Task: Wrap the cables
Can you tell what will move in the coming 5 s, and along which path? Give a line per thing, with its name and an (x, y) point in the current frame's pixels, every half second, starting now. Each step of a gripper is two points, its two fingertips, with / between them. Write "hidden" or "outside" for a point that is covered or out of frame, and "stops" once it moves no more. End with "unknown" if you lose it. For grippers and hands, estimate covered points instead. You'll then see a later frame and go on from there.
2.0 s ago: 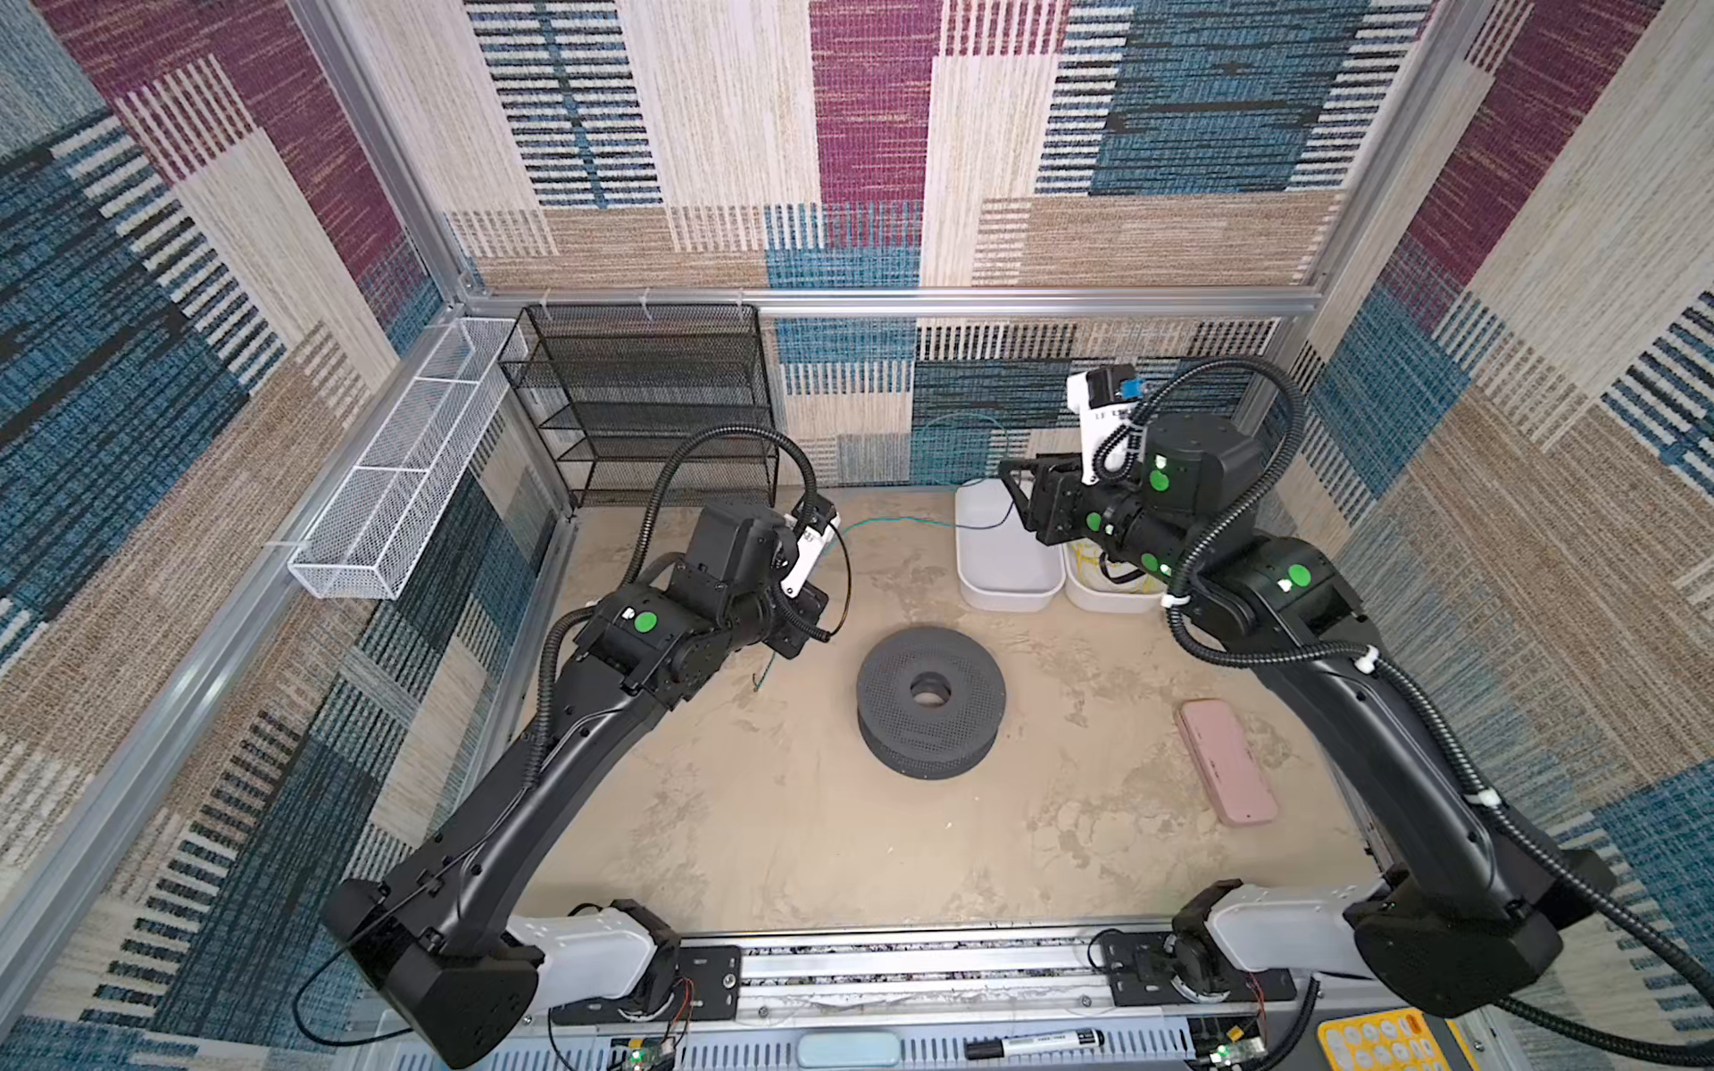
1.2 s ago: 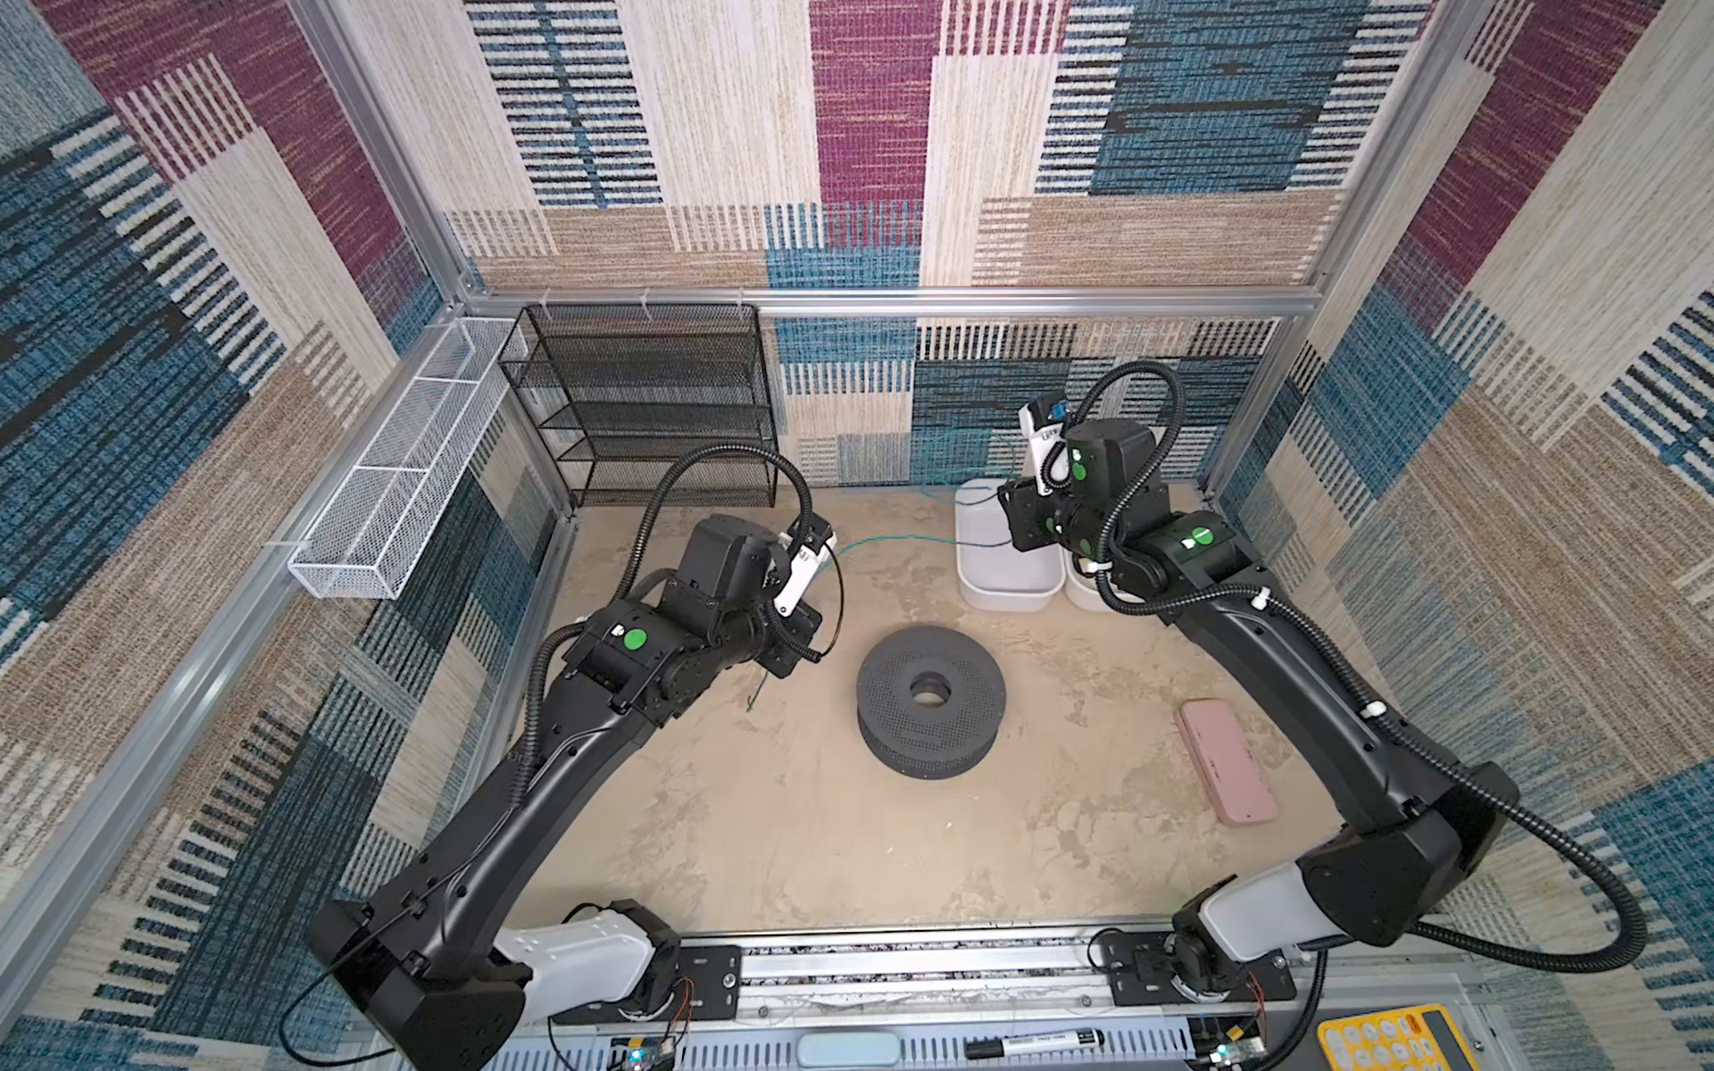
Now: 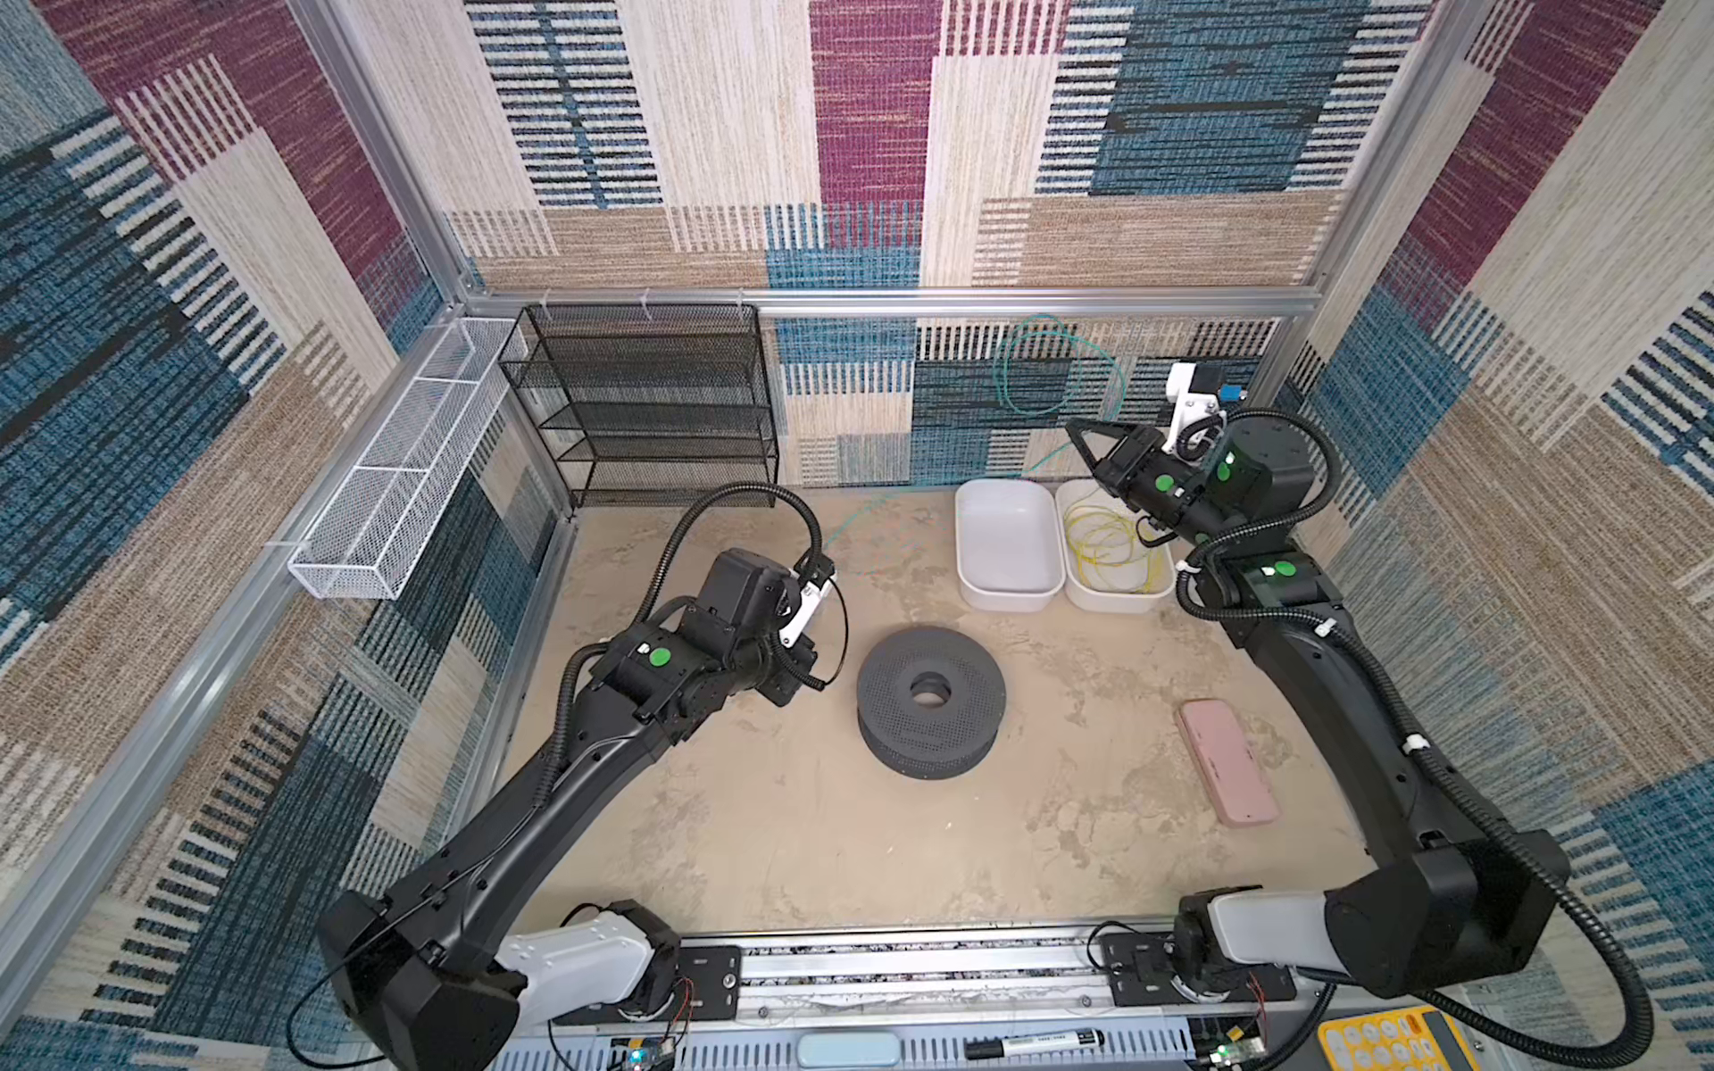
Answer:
green cable: (980, 466) (953, 522) (889, 594) (870, 625) (854, 639) (841, 642) (836, 643) (839, 639) (851, 637) (883, 628) (894, 605)
robot's left gripper: (786, 633)/(806, 648) (770, 498)/(818, 531) (952, 538)/(980, 575) (979, 554)/(986, 562) (954, 581)/(955, 583) (913, 584)/(914, 586) (900, 582)/(901, 584) (904, 585)/(905, 587) (898, 587)/(898, 589) (878, 603)/(878, 605) (829, 613)/(830, 614)
robot's right gripper: (1069, 424)/(1070, 425) (1045, 478)/(1046, 479) (996, 516)/(997, 517) (992, 525)/(992, 526) (999, 538)/(1009, 546) (1011, 487)/(1030, 494) (948, 507)/(959, 525) (940, 487)/(945, 504) (943, 479)/(943, 480) (1068, 411)/(1068, 412) (1181, 415)/(1181, 417)

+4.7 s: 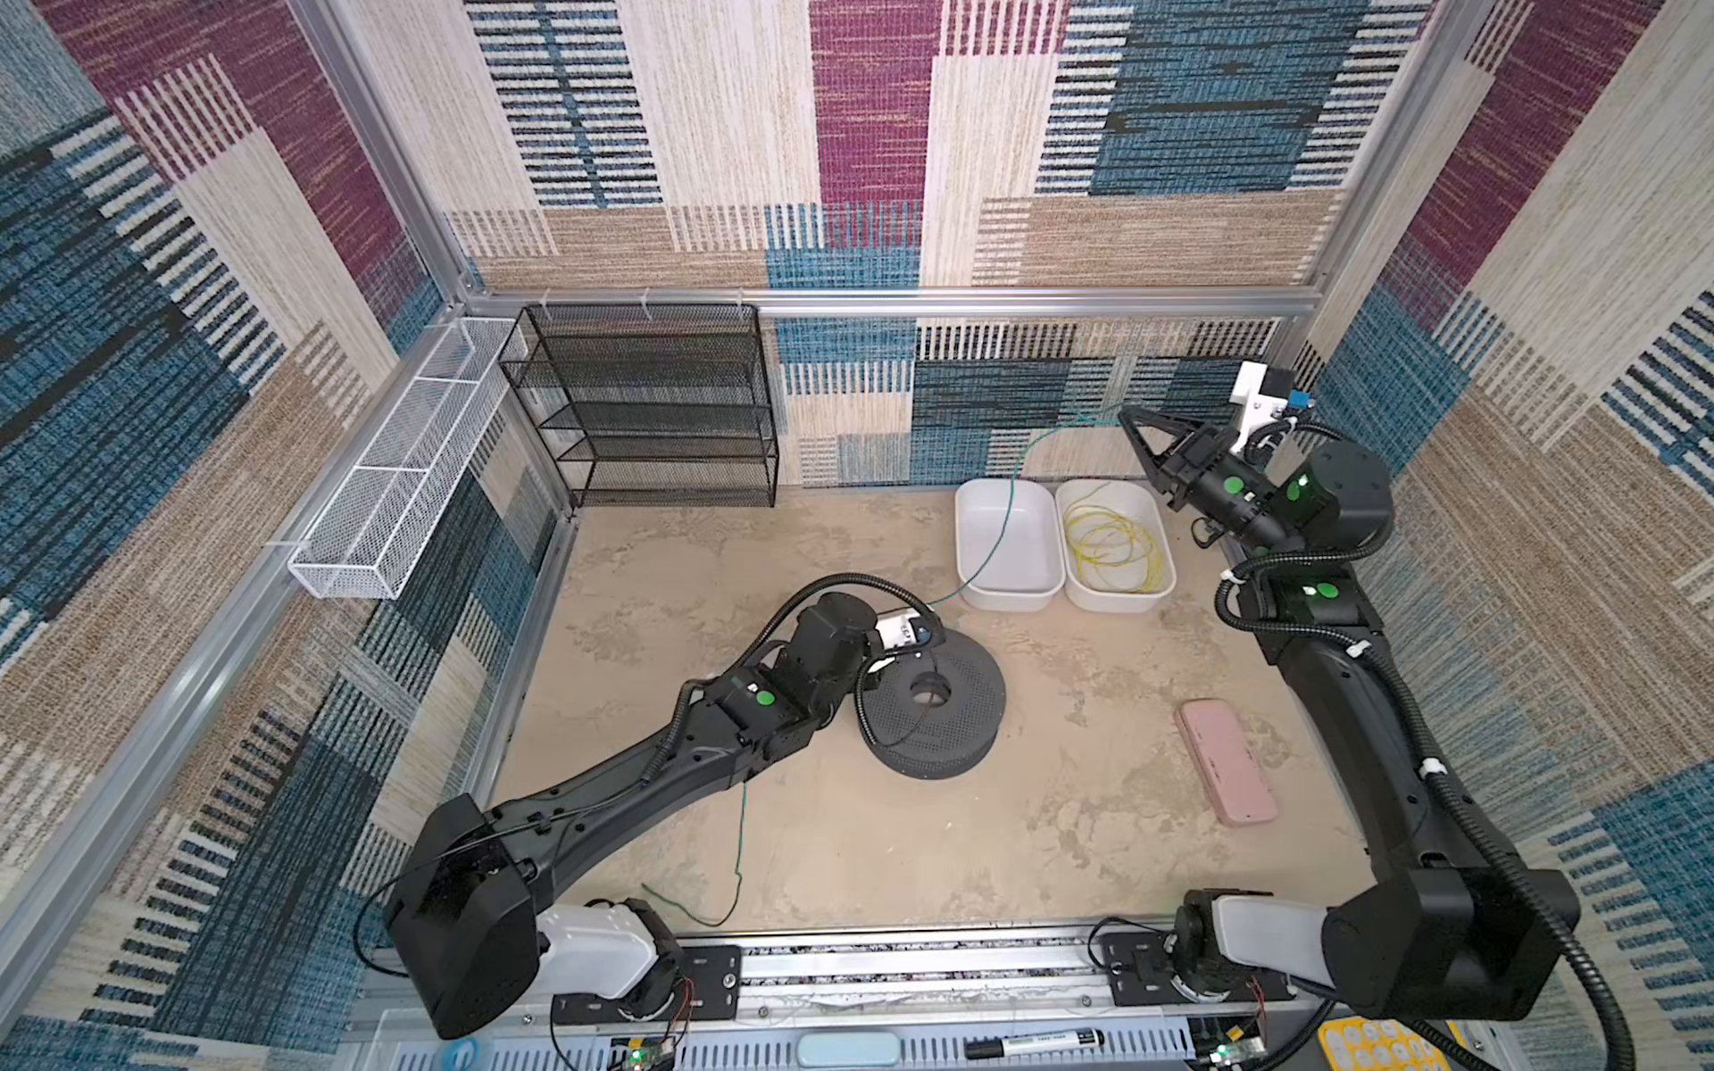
green cable: (900, 621) (890, 594) (883, 579) (877, 597) (871, 615) (865, 621) (859, 623) (853, 626) (846, 632) (833, 621) (809, 637)
robot's left gripper: (859, 611)/(860, 613) (806, 611)/(807, 612) (808, 594)/(809, 596) (836, 611)/(837, 612) (848, 628)/(849, 630) (845, 638)/(846, 640) (809, 517)/(859, 568) (937, 408)/(980, 451) (969, 463)/(984, 477) (945, 472)/(946, 473) (908, 500)/(910, 502)
robot's right gripper: (1125, 410)/(1125, 411) (1191, 415)/(1191, 417) (1196, 408)/(1183, 434) (1076, 478)/(1084, 497) (946, 493)/(962, 499) (970, 462)/(972, 463) (977, 495)/(978, 494) (950, 542)/(952, 541) (936, 551)/(938, 550) (947, 572)/(970, 559) (999, 460)/(1015, 458)

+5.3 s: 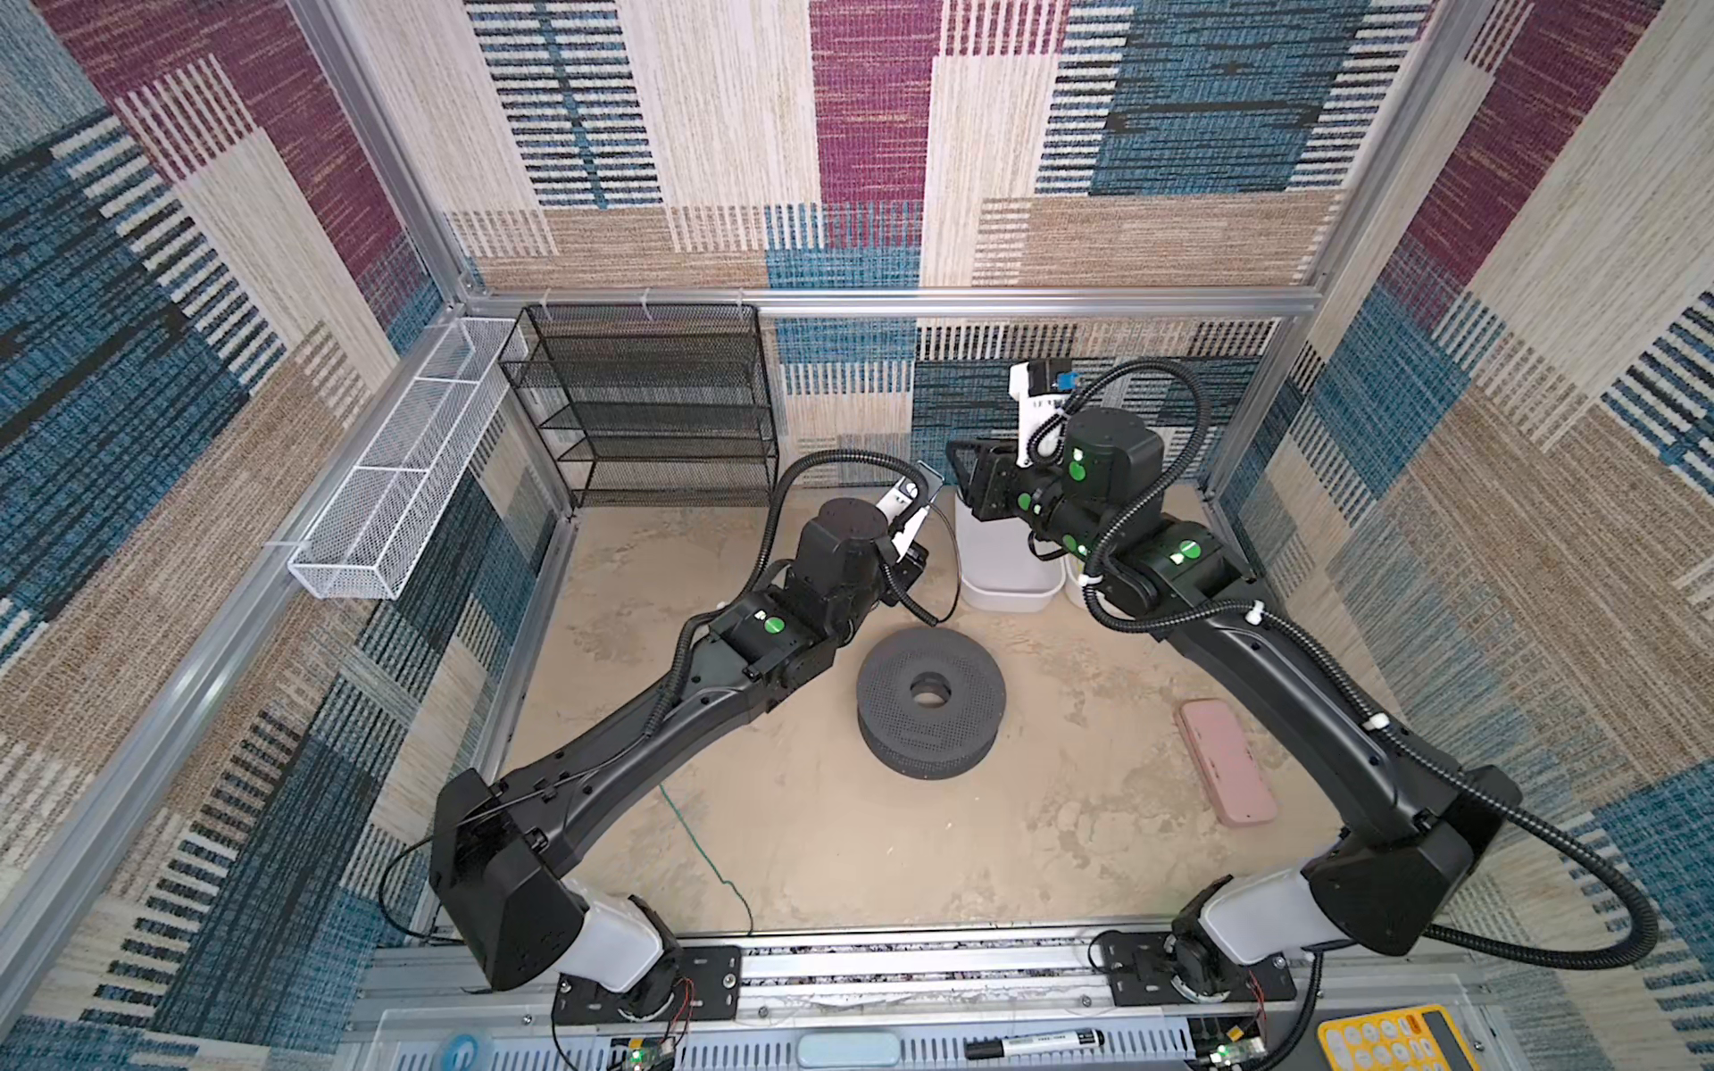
green cable: (814, 632) (814, 636) (814, 640) (814, 673) (800, 683) (779, 664) (779, 649) (777, 639) stops
robot's left gripper: (897, 512)/(899, 513) (892, 512)/(893, 514) (892, 520)/(893, 521) (911, 553)/(912, 554) (919, 563)/(920, 565) (880, 529)/(882, 530) (865, 505)/(867, 506) (845, 483)/(847, 483) stops
robot's right gripper: (948, 446)/(976, 444) (937, 478)/(958, 475) (952, 481)/(954, 481) (964, 445)/(966, 444) (964, 439)/(966, 439) (925, 529)/(926, 528) (931, 582)/(949, 568) (979, 563)/(991, 584) (945, 503)/(919, 543) (920, 479)/(894, 511) (902, 497)/(901, 499)

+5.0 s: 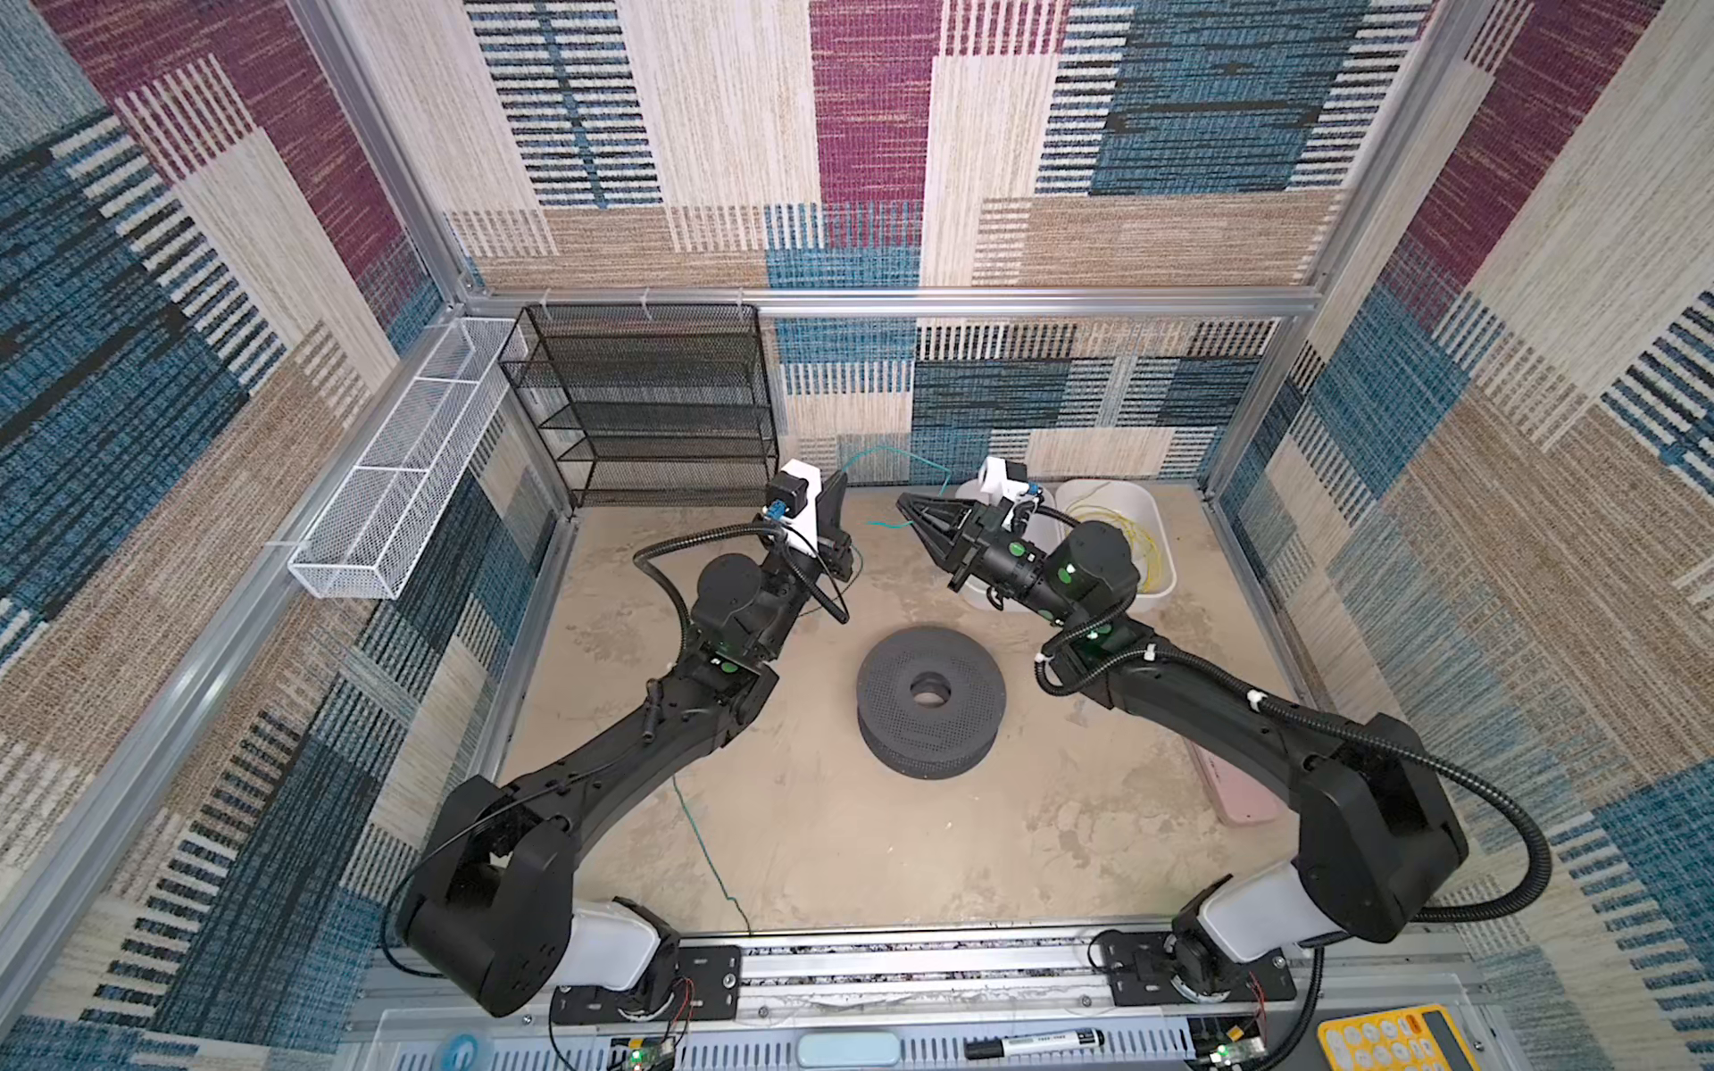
green cable: (771, 637) (755, 616) (750, 619) (756, 627) (762, 635) (775, 641) (787, 642) (792, 638) (812, 631) (826, 612) (845, 574)
robot's left gripper: (841, 475)/(843, 475) (827, 482)/(829, 483) (824, 506)/(825, 507) (799, 492)/(800, 493) (784, 504)/(785, 504) (798, 508)/(800, 508) (818, 517)/(820, 517) (831, 492)/(832, 492) (864, 475)/(866, 475) (876, 475)/(879, 476) (744, 524)/(817, 533)
robot's right gripper: (902, 497)/(901, 499) (939, 518)/(941, 519) (974, 553)/(976, 552) (987, 556)/(1019, 541) (999, 535)/(1031, 547) (978, 494)/(953, 542) (990, 499)/(970, 543) (929, 514)/(939, 545) (867, 593)/(896, 591) (865, 590)/(867, 590) (921, 495)/(922, 495)

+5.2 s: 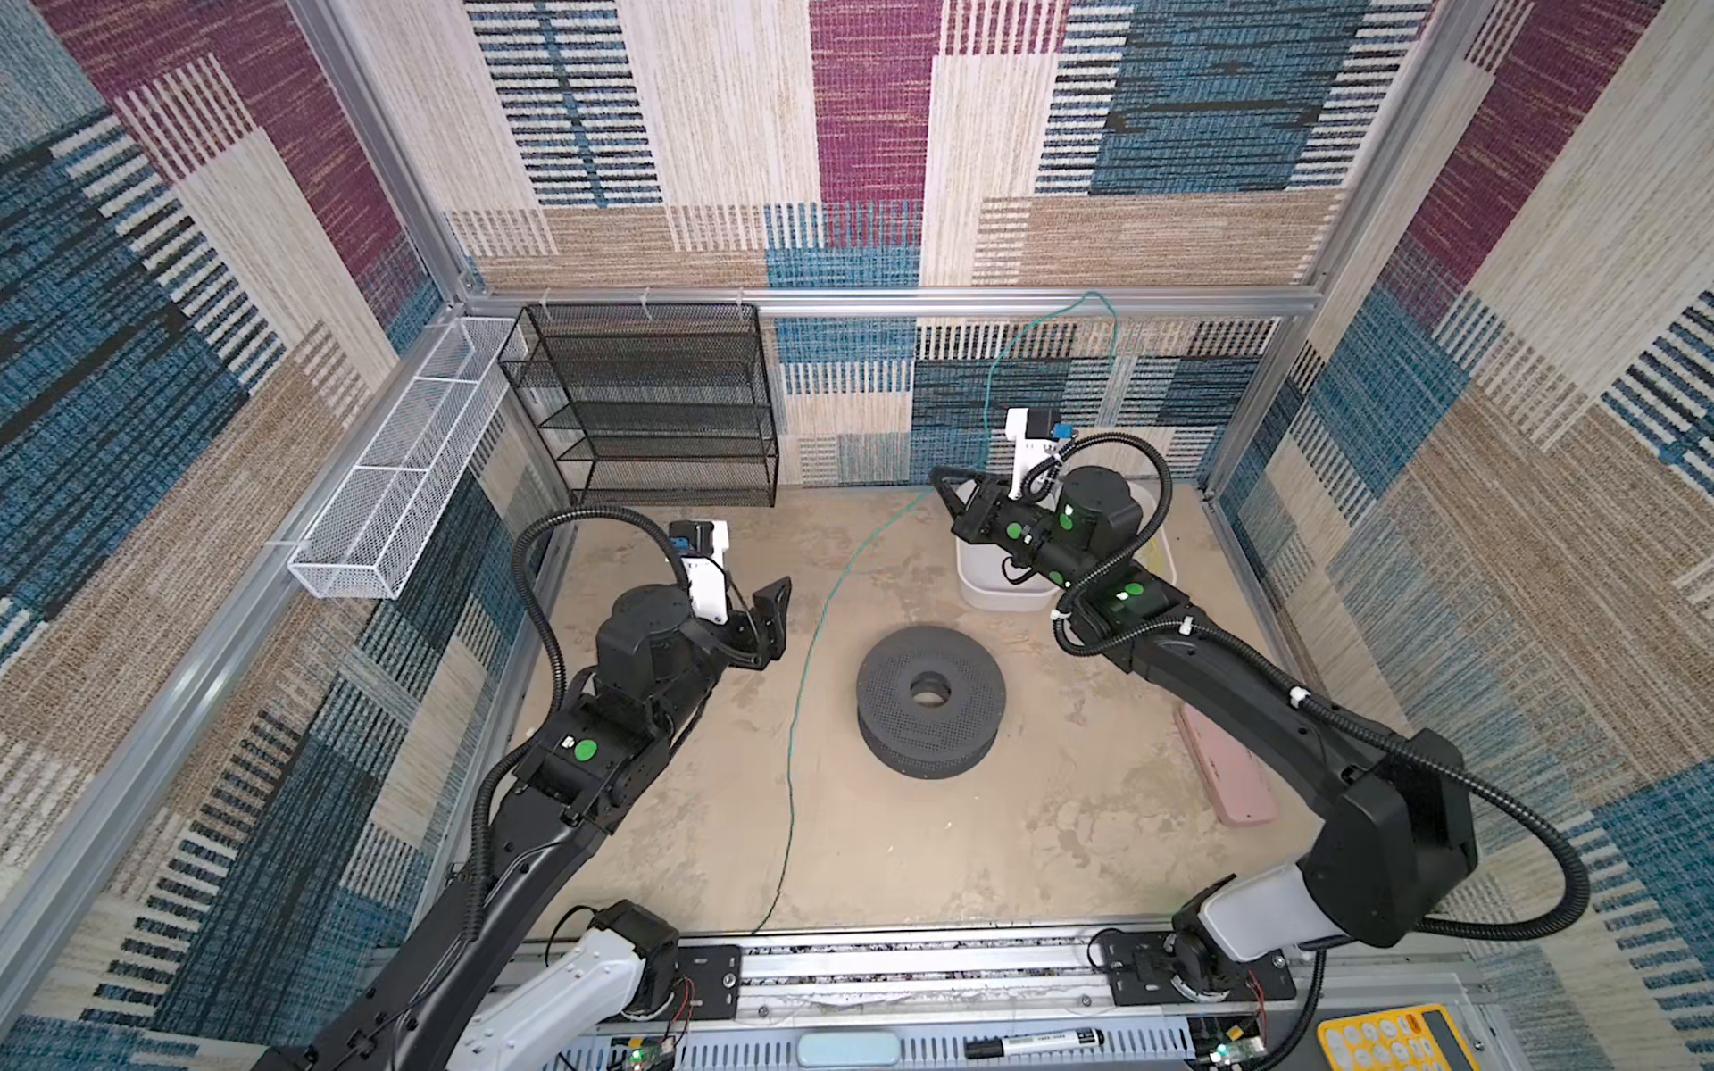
green cable: (854, 557) (854, 549) (854, 549) (849, 537) (868, 572) (842, 653) (819, 707) (817, 710) (852, 629) (958, 568) (1043, 546)
robot's left gripper: (731, 577)/(788, 582) (758, 713)/(813, 719) (799, 762)/(803, 763) (809, 692)/(811, 692) (817, 684)/(819, 685) (778, 701)/(779, 701) (774, 702)/(776, 702) (686, 623)/(753, 638) (627, 598)/(706, 606) (716, 607)/(770, 623) (866, 670)/(895, 700)
robot's right gripper: (934, 471)/(935, 471) (928, 472)/(929, 472) (931, 471)/(932, 471) (914, 490)/(936, 499) (893, 639)/(913, 630) (755, 806)/(776, 773) (717, 818)/(721, 812) (707, 824)/(708, 822) (756, 736)/(757, 734) (887, 630)/(888, 629) (955, 617)/(956, 616)

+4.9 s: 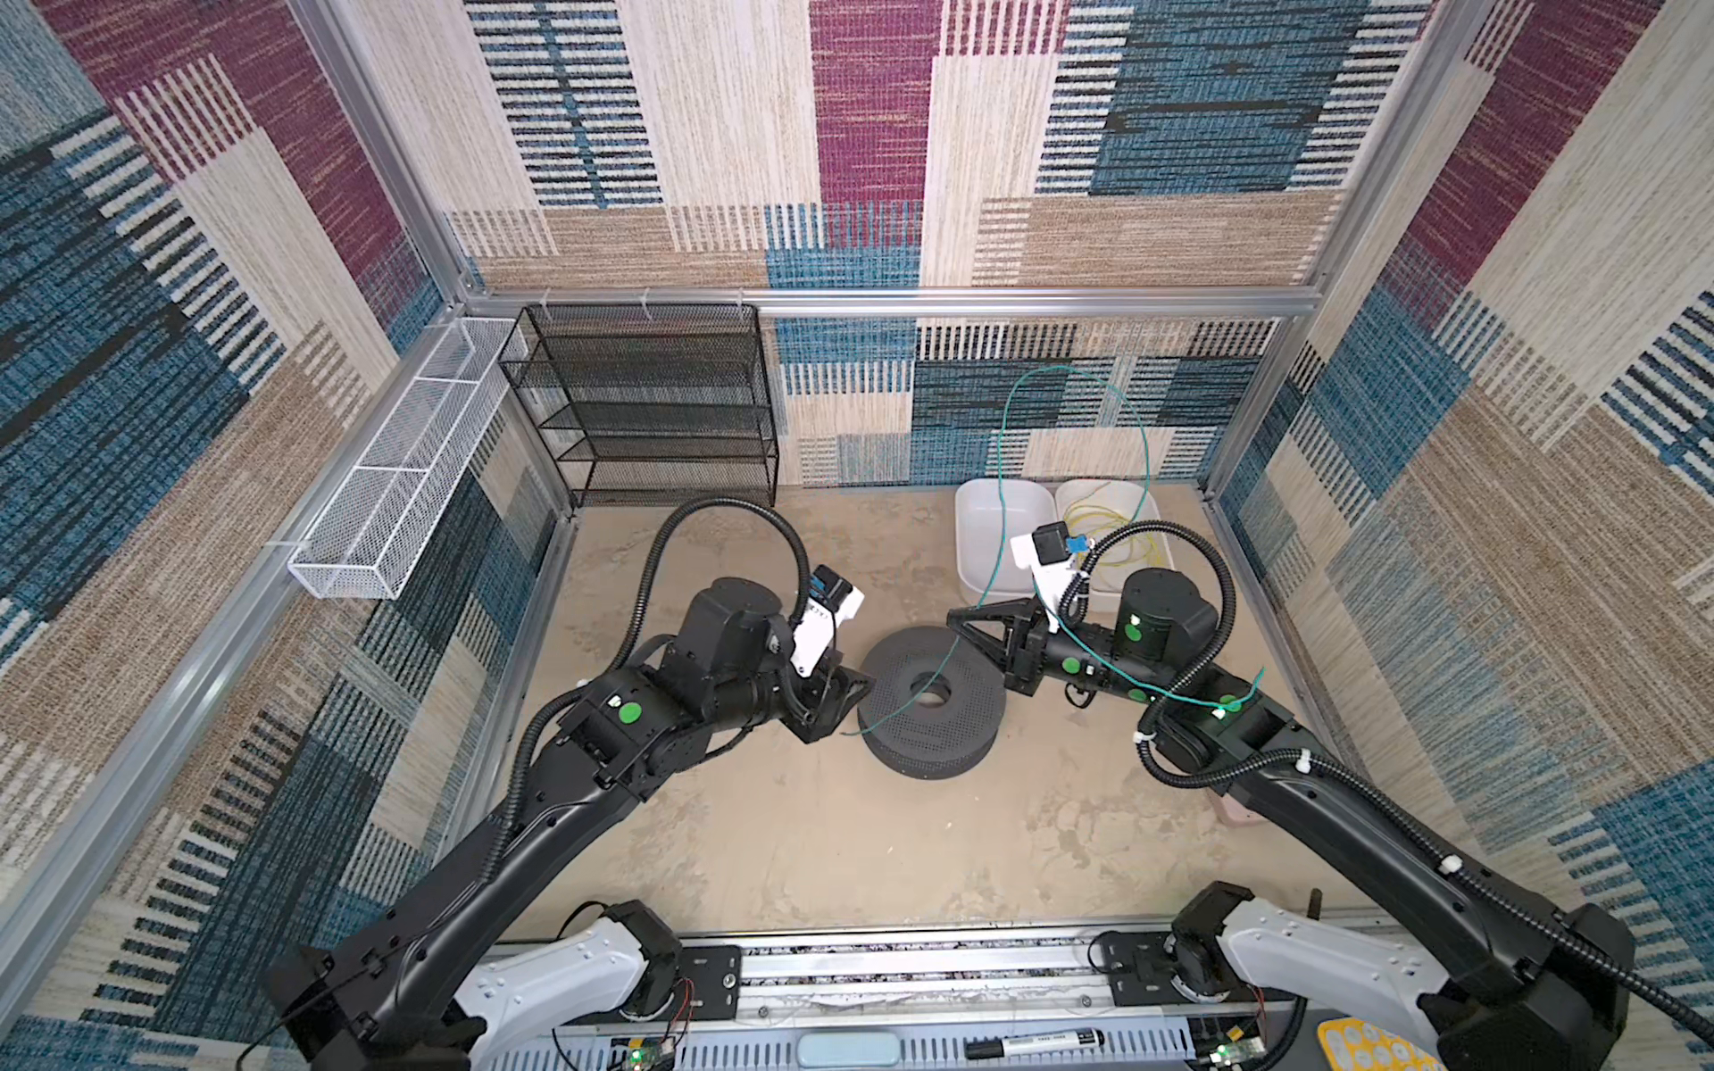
green cable: (1039, 549) (1061, 535) (1061, 535) (1071, 535) (1083, 535) (1096, 535) (1109, 548) (1122, 564) stops
robot's left gripper: (841, 659)/(872, 684) (894, 693)/(914, 719) (897, 707)/(907, 720) (882, 704)/(894, 718) (881, 712)/(883, 714) (932, 679)/(933, 680) (970, 661)/(971, 662) (973, 661)/(974, 662) (967, 659)/(967, 660) (962, 654)/(963, 656) (928, 600)/(929, 602)
robot's right gripper: (948, 618)/(950, 617) (966, 613)/(966, 612) (969, 613)/(971, 612) (973, 608)/(974, 607) (977, 604)/(978, 603) (986, 631)/(1006, 623) (970, 653)/(980, 652) (966, 644)/(967, 644) (967, 639)/(968, 639) (963, 635)/(967, 635) (967, 672)/(993, 676)

